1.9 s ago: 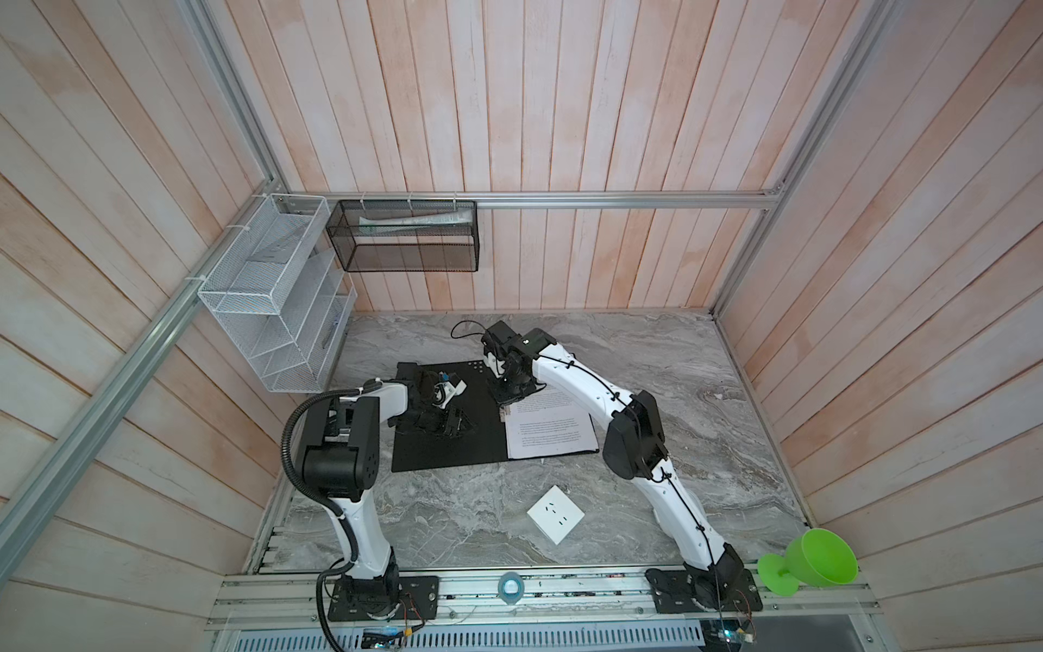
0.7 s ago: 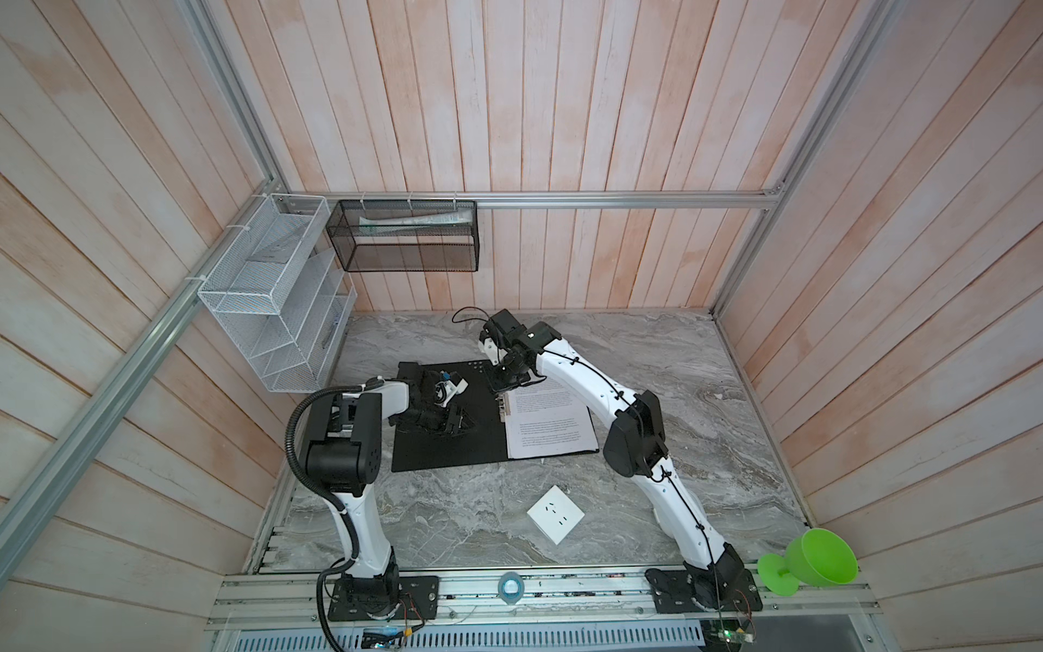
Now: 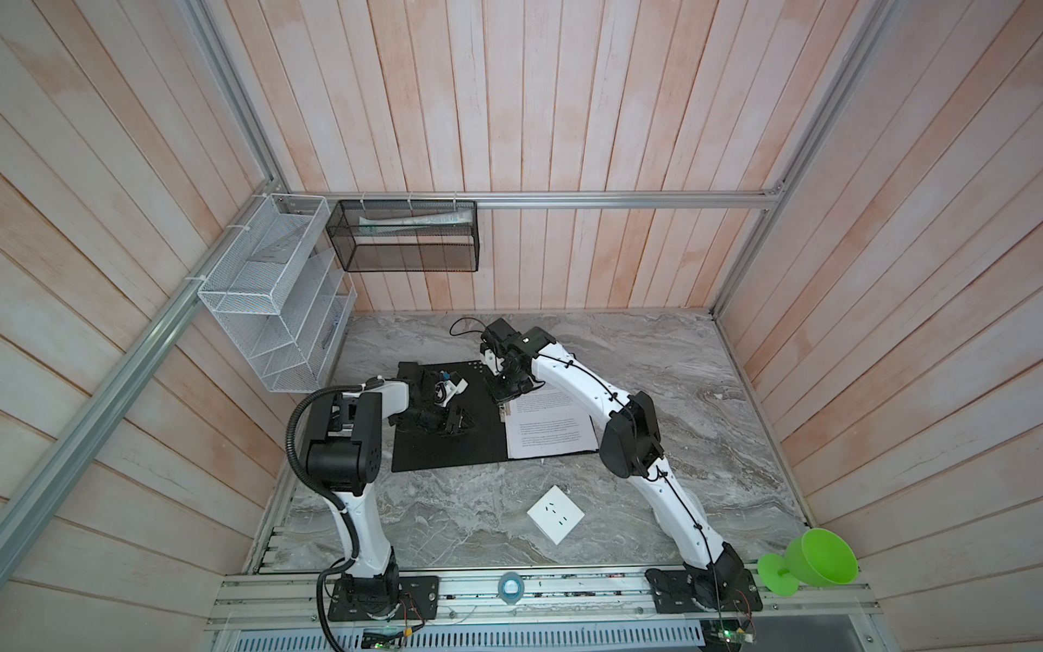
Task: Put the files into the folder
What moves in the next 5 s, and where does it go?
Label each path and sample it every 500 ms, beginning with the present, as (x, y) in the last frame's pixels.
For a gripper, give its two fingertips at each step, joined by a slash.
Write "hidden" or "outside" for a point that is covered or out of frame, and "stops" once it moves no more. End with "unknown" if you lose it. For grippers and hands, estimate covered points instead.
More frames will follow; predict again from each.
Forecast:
robot's left gripper: (469, 430)/(479, 429) (469, 429)/(479, 428) (469, 429)/(479, 428) (469, 429)/(479, 428) (469, 429)/(479, 427) (469, 429)/(478, 427) (469, 429)/(478, 427) (469, 429)/(478, 427) (469, 429)/(478, 427) (463, 409)/(475, 408) (419, 416)/(440, 412)
robot's right gripper: (495, 400)/(497, 400) (499, 405)/(499, 405) (499, 407)/(500, 407) (500, 410)/(500, 410) (501, 415)/(502, 415) (502, 416)/(503, 416) (502, 417)/(502, 417) (500, 416)/(501, 416) (500, 415)/(501, 414) (504, 366)/(507, 365) (545, 368)/(557, 367)

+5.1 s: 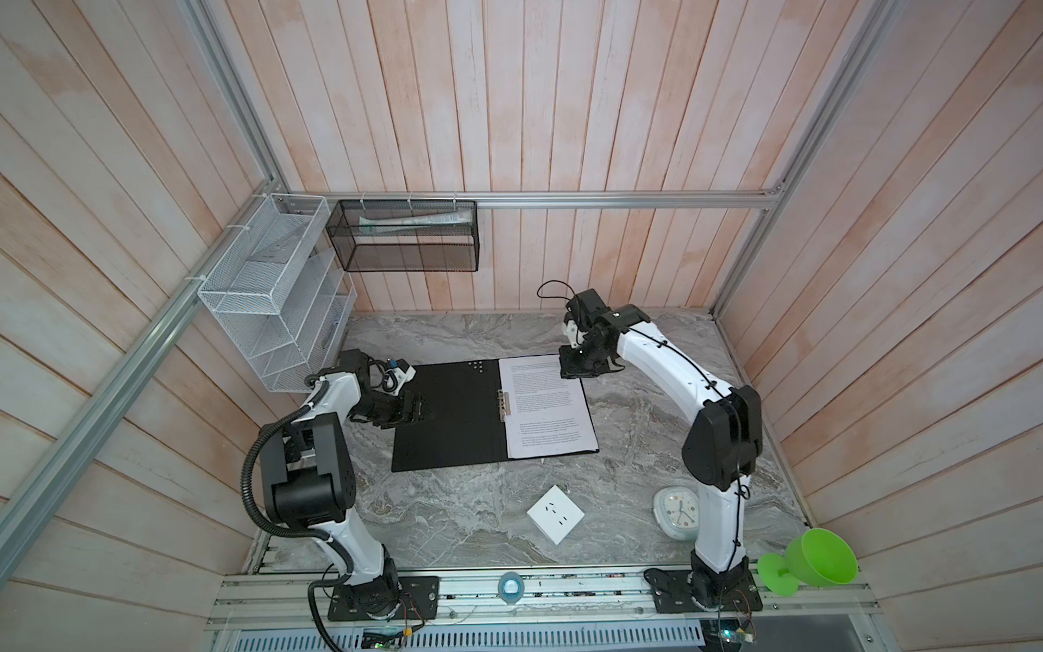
blue folder with black lining and clipped papers: (492, 411) (492, 411) (492, 411) (492, 411) (492, 411) (507, 406) (515, 404) (521, 403) stops
robot's left gripper: (414, 420)/(435, 416) (400, 430)/(425, 427) (396, 440)/(422, 437) (393, 445)/(419, 441) (396, 444)/(423, 441) (411, 434)/(436, 432) (424, 425)/(449, 424) (425, 424)/(449, 423) stops
robot's right gripper: (562, 376)/(573, 375) (605, 410)/(617, 414) (608, 435)/(617, 442) (611, 438)/(620, 446) (615, 436)/(624, 444) (626, 432)/(635, 442) (629, 434)/(639, 445) (627, 432)/(635, 443) (620, 433)/(628, 445) stops

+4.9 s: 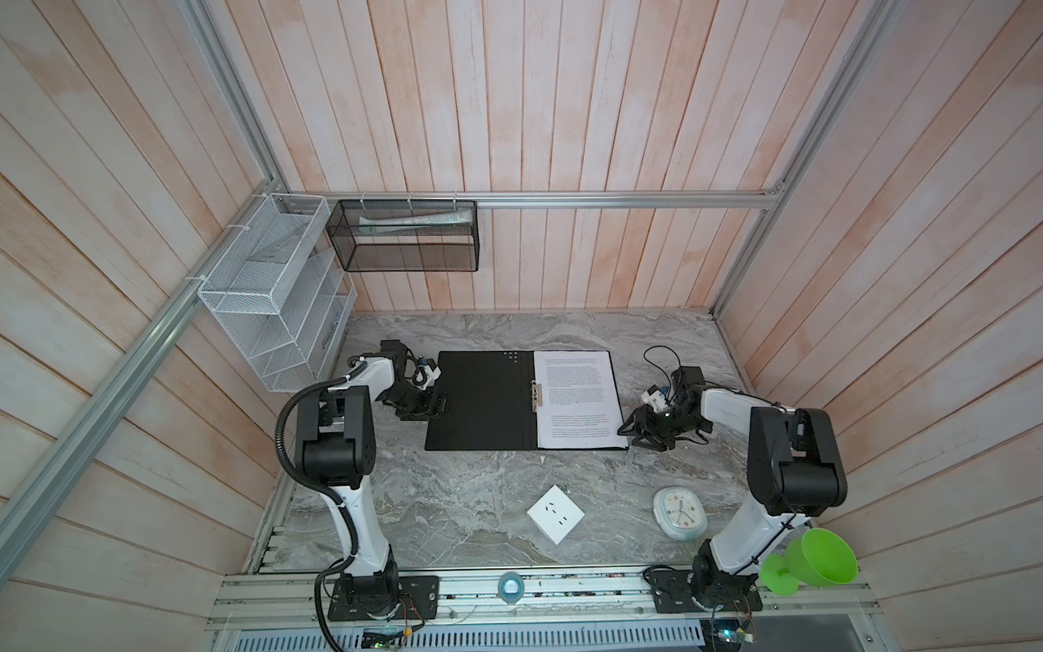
blue folder with black lining and clipped papers: (526, 401) (524, 402) (522, 404) (521, 403) (524, 402) (526, 401) (528, 401) (531, 400) (533, 393) (541, 372) (550, 354)
robot's left gripper: (430, 419)/(453, 416) (428, 417)/(451, 415) (425, 415)/(449, 413) (425, 415)/(449, 413) (427, 415)/(450, 413) (429, 415)/(452, 413) (431, 416)/(454, 414) (434, 418)/(456, 415) (424, 418)/(445, 413) (425, 403)/(444, 397) (423, 407)/(438, 392)
robot's right gripper: (619, 433)/(632, 444) (609, 433)/(622, 443) (607, 434)/(618, 444) (610, 437)/(617, 448) (612, 433)/(617, 444) (611, 431)/(616, 441) (608, 430)/(612, 439) (608, 429)/(610, 433) (608, 421)/(608, 421) (618, 389)/(618, 389) (624, 375)/(624, 375)

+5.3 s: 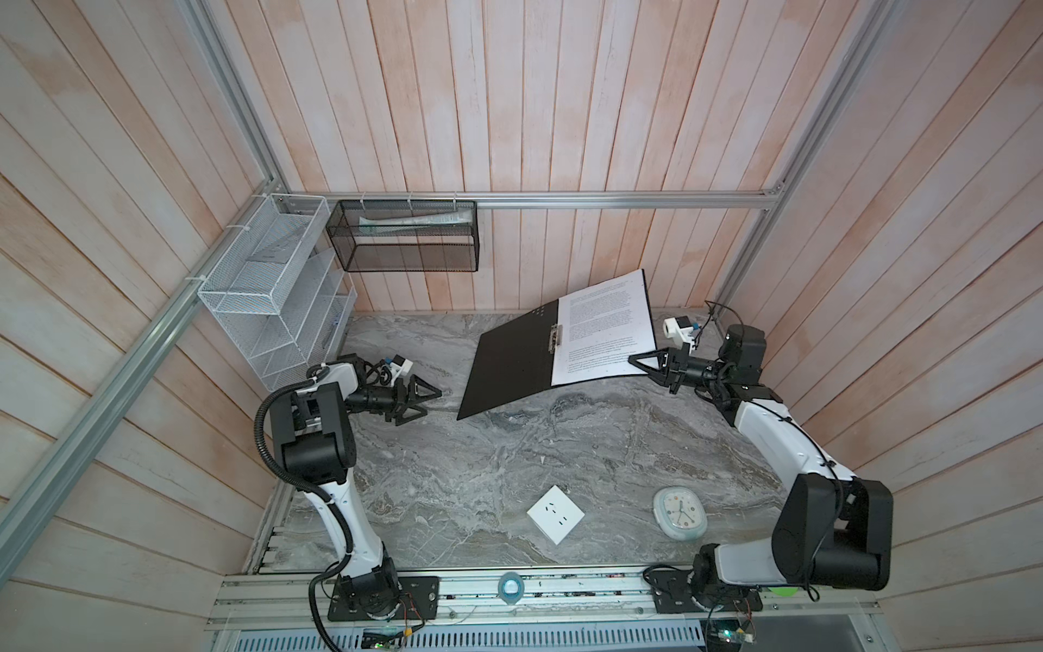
blue folder with black lining and clipped papers: (556, 342) (556, 336) (552, 336) (544, 354) (536, 363) (529, 376) (520, 388) (518, 389) (521, 389) (540, 396) (538, 405)
robot's left gripper: (428, 411)/(441, 394) (449, 413)/(458, 394) (459, 406)/(462, 386) (459, 404)/(460, 388) (449, 404)/(450, 394) (442, 409)/(444, 406) (439, 407)/(439, 405) (436, 393)/(436, 392) (447, 382)/(448, 381) (479, 382)/(480, 382) (465, 380)/(465, 380)
robot's right gripper: (630, 358)/(630, 359) (633, 352)/(633, 353) (634, 353)/(634, 353) (628, 370)/(628, 370) (619, 383)/(619, 383) (607, 399)/(607, 399) (604, 413)/(605, 420) (607, 424)/(615, 436) (618, 392)/(628, 403) (592, 390)/(600, 401) (593, 383)/(602, 393)

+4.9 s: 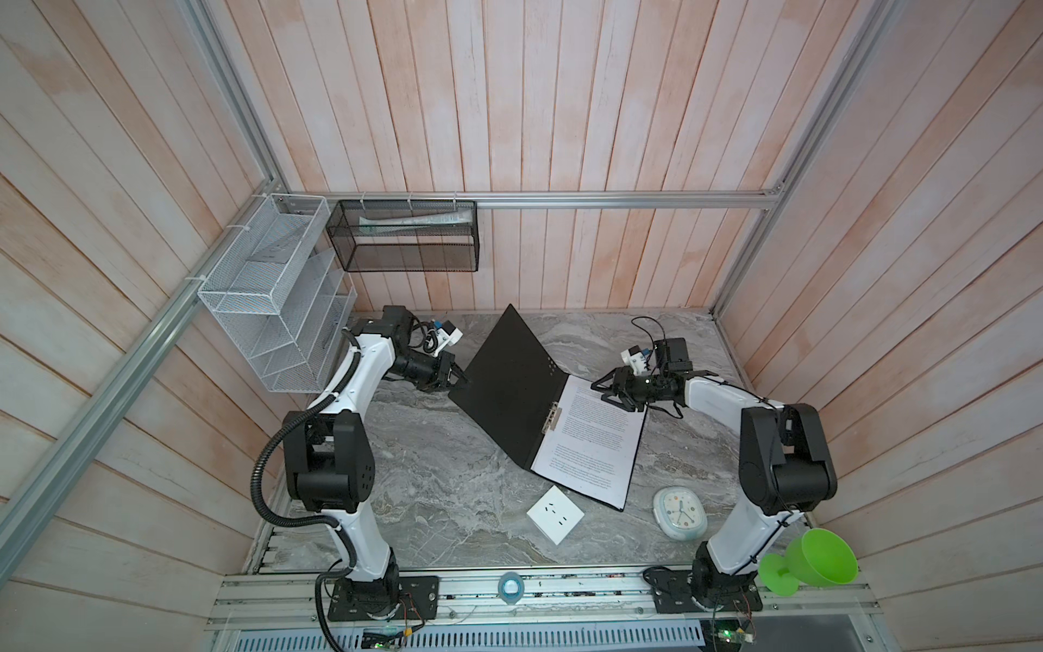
blue folder with black lining and clipped papers: (544, 409) (510, 388) (508, 388) (519, 389) (533, 395) (538, 396) (538, 394) (540, 395) (541, 397) (541, 398) (533, 404)
robot's left gripper: (471, 384)/(471, 384) (443, 374)/(443, 374) (440, 373)/(445, 371) (458, 373)/(464, 370) (488, 371)/(493, 369) (508, 373)/(511, 371) (515, 376)/(519, 373) (516, 377)/(521, 373) (492, 375)/(498, 371) (474, 381)/(480, 378) (462, 378)/(469, 374)
robot's right gripper: (592, 386)/(601, 396) (591, 382)/(600, 392) (539, 377)/(548, 385) (533, 378)/(541, 387) (555, 376)/(562, 386) (567, 366)/(570, 377) (571, 358)/(570, 371) (572, 356)/(568, 370) (569, 362)/(569, 371) (569, 363)/(570, 364) (559, 371)/(560, 372)

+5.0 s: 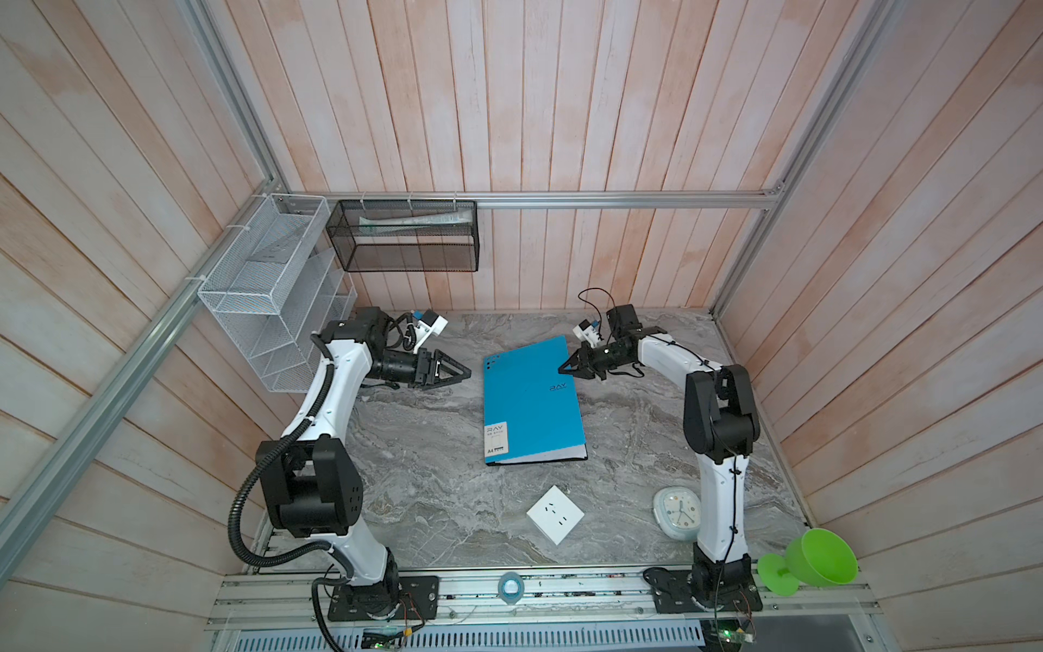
robot's left gripper: (461, 378)/(469, 374) (456, 381)/(465, 377) (454, 387)/(467, 381) (453, 407)/(470, 398) (451, 405)/(469, 397) (450, 405)/(469, 398) (435, 376)/(460, 376) (404, 380)/(438, 385) (393, 400)/(428, 405) (390, 394)/(424, 400) (392, 404)/(428, 408)
robot's right gripper: (559, 371)/(560, 372) (562, 378)/(566, 380) (568, 376)/(576, 380) (578, 389)/(587, 393) (577, 405)/(586, 410) (567, 409)/(575, 413) (582, 365)/(595, 368) (609, 368)/(641, 364) (670, 385)/(710, 388) (673, 403)/(713, 406) (668, 401)/(706, 402)

